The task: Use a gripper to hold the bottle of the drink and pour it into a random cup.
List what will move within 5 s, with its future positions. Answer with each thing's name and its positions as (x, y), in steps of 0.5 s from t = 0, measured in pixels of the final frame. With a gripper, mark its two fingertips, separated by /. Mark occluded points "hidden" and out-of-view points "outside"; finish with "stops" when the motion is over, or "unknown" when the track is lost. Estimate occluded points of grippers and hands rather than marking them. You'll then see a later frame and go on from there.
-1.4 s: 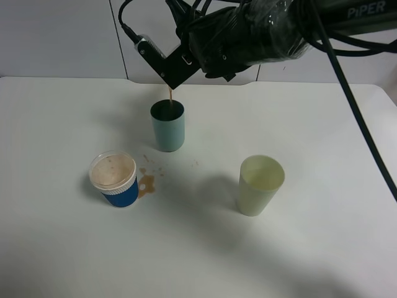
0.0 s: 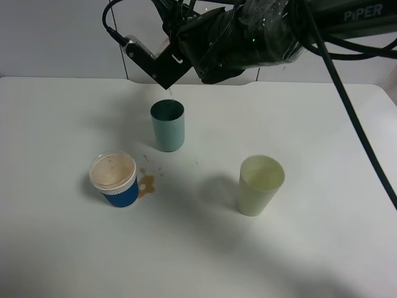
clear plastic drink bottle: (195, 36) hidden (248, 24) (272, 51) (291, 77) (297, 104) (288, 121) stops
black robot gripper: (208, 78)/(189, 34) (193, 89)/(195, 46) (214, 59)/(230, 29) (252, 83)/(259, 64) (272, 103)/(278, 87) (280, 124)/(284, 111) (272, 138)/(275, 126) (273, 138)/(272, 125) (277, 135)/(267, 121) (292, 117)/(281, 100) (330, 79)/(315, 54)

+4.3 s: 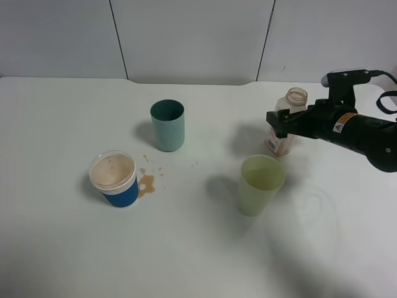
black robot gripper: (279, 131)/(268, 116) (316, 93)/(303, 70) (345, 64)/(329, 35) outside outside outside outside outside outside outside outside

